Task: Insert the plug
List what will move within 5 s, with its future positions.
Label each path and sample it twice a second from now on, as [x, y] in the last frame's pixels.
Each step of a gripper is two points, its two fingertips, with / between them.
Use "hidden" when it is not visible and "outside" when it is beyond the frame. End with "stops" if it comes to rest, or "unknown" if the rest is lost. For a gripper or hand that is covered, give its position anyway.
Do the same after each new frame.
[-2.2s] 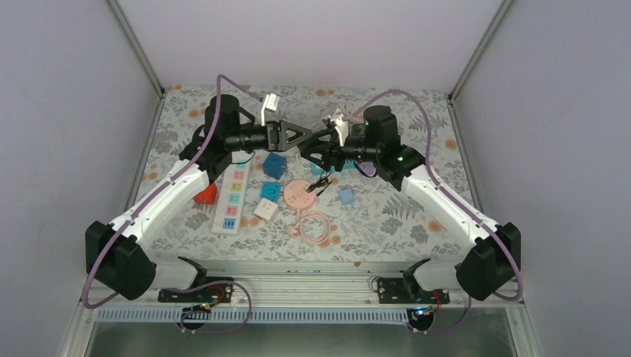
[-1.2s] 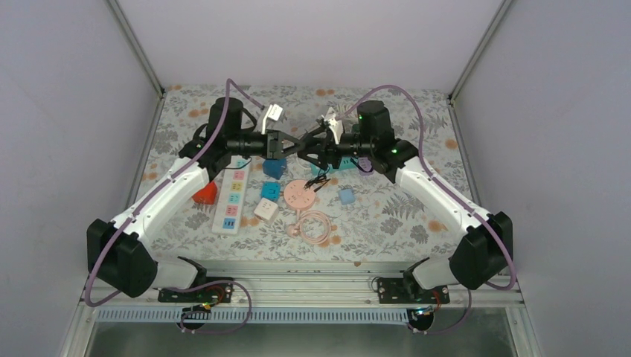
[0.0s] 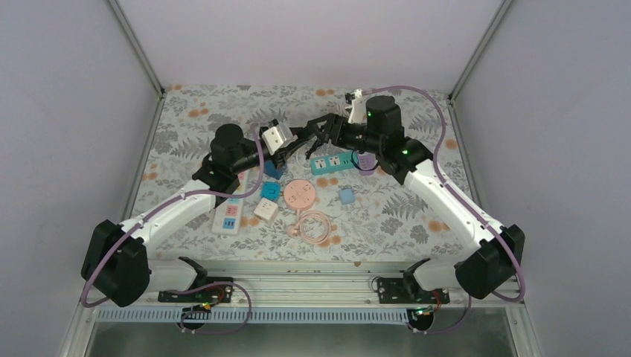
black plug adapter: [307, 132] [310, 132] [308, 135] [311, 141] [314, 144] [318, 141] [336, 148] [336, 148] [335, 150] stops
robot's left gripper: [303, 130]/[308, 139] [303, 130]/[308, 139] [301, 132]/[305, 141] [301, 141]/[304, 150] [303, 143]/[306, 153] [288, 124]/[303, 150] [246, 118]/[273, 132] [232, 120]/[260, 133] stops
robot's right gripper: [308, 124]/[321, 129] [309, 128]/[323, 137] [315, 136]/[330, 116] [309, 152]/[310, 131] [310, 153]/[309, 142] [321, 146]/[320, 136] [341, 147]/[343, 139] [337, 152]/[338, 144] [337, 155]/[338, 148] stops

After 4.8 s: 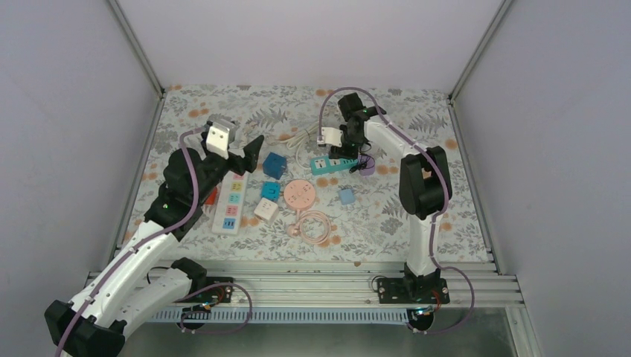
black plug adapter: [336, 153] [337, 154] [333, 159] [330, 164] [329, 165] [333, 164] stops
teal power strip: [334, 164] [334, 164] [330, 169] [327, 173] [326, 174] [330, 172] stops
robot's left gripper: [233, 123]/[262, 136] [235, 123]/[263, 137] [236, 124]/[264, 137] [231, 122]/[260, 136] [229, 122]/[258, 135] [229, 122]/[258, 135] [230, 122]/[260, 134] [224, 122]/[255, 132] [218, 122]/[250, 130] [209, 122]/[245, 128] [211, 128]/[246, 133]
robot's right gripper: [339, 157]/[340, 149] [341, 157]/[342, 149] [335, 163]/[335, 156] [330, 169]/[331, 162] [330, 171]/[332, 165] [338, 166]/[340, 159] [337, 168]/[347, 143] [332, 125]/[360, 111] [342, 182]/[366, 185] [339, 195]/[358, 195] [342, 191]/[353, 191]

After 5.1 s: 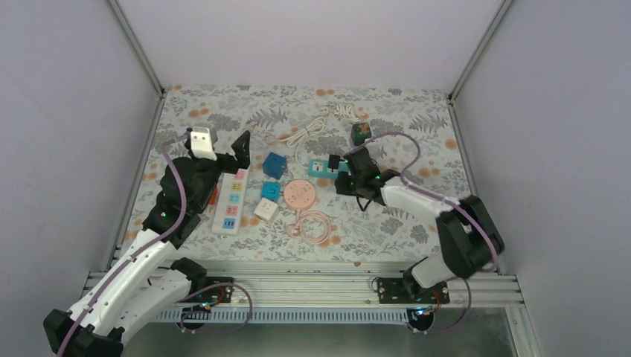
robot's left gripper: [214, 128]/[248, 132] [257, 131]/[286, 140] [295, 140]/[317, 155] [299, 134]/[320, 148] [311, 134]/[322, 140] [310, 140]/[319, 146] [323, 147]/[326, 157] [321, 151]/[321, 160] [321, 149]/[320, 158] [322, 156]/[320, 164] [323, 155]/[321, 162]
robot's right gripper: [337, 183]/[348, 184] [314, 142]/[318, 152] [315, 130]/[313, 142] [313, 130]/[311, 142] [313, 130]/[311, 142] [323, 126]/[323, 152] [360, 140]/[378, 153] [370, 150]/[391, 161] [368, 163]/[391, 174] stops

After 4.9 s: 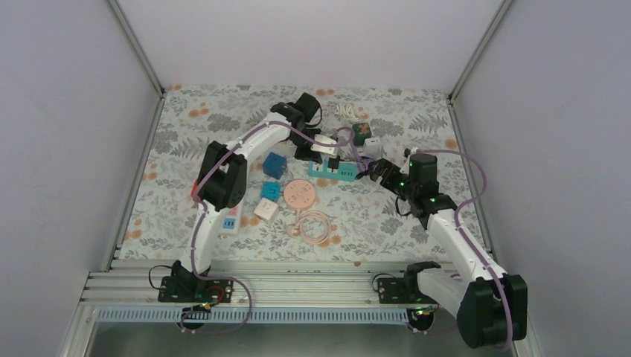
robot's left gripper: [323, 155]/[321, 162] [323, 155]/[321, 162] [323, 157]/[321, 164] [322, 159]/[320, 166] [326, 156]/[325, 163] [329, 141]/[326, 166] [306, 99]/[320, 134] [221, 104]/[255, 107] [196, 136]/[230, 131] [200, 140]/[233, 137] [207, 143]/[239, 139]
robot's right gripper: [370, 164]/[392, 177] [371, 165]/[393, 178] [370, 166]/[392, 179] [369, 165]/[392, 177] [369, 165]/[392, 177] [369, 165]/[392, 177] [366, 161]/[390, 169] [299, 157]/[323, 152] [264, 170]/[284, 154] [269, 174]/[284, 158] [270, 172]/[281, 159]

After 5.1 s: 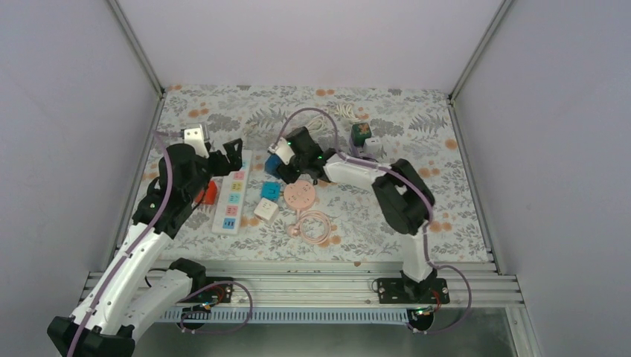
dark blue cube adapter: [275, 165] [280, 160] [279, 159] [275, 156] [269, 152] [246, 146] [240, 149] hidden hidden hidden hidden
robot's left gripper: [209, 144]/[240, 140] [237, 142]/[263, 146] [262, 149]/[277, 151] [272, 161]/[281, 159] [260, 148]/[273, 148] [233, 146]/[252, 148] [228, 147]/[247, 151] [230, 156]/[249, 159] [230, 150]/[248, 153] [231, 154]/[249, 157] [231, 156]/[249, 159]
robot's right gripper: [274, 172]/[285, 158] [281, 167]/[290, 148] [280, 173]/[289, 153] [274, 170]/[283, 151] [275, 170]/[292, 144] [313, 173]/[336, 168] [328, 176]/[351, 177] [327, 179]/[351, 180] stops

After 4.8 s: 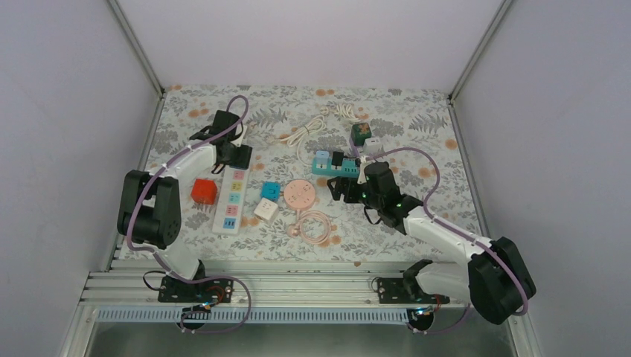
long white power strip: [233, 192] [240, 187] [247, 183] stops
white cube adapter: [266, 209] [266, 209] [266, 209] [266, 209] [266, 209] [266, 209] [266, 209] [266, 209] hidden hidden [279, 172]
robot's left gripper: [231, 155]/[249, 159] [234, 154]/[252, 156] [248, 147]/[265, 150] [248, 148]/[266, 151] [248, 152]/[265, 155] [249, 151]/[266, 155] [235, 135]/[264, 137] [199, 149]/[231, 144] [186, 162]/[216, 153] [197, 164]/[225, 158] [228, 158]/[250, 158]
robot's right gripper: [328, 182]/[352, 183] [329, 181]/[353, 183] [330, 181]/[354, 182] [330, 182]/[354, 183] [330, 181]/[354, 183] [331, 182]/[356, 184] [319, 179]/[345, 175] [258, 205]/[278, 188] [259, 212]/[272, 200] [263, 209]/[277, 199] [278, 164]/[291, 160]

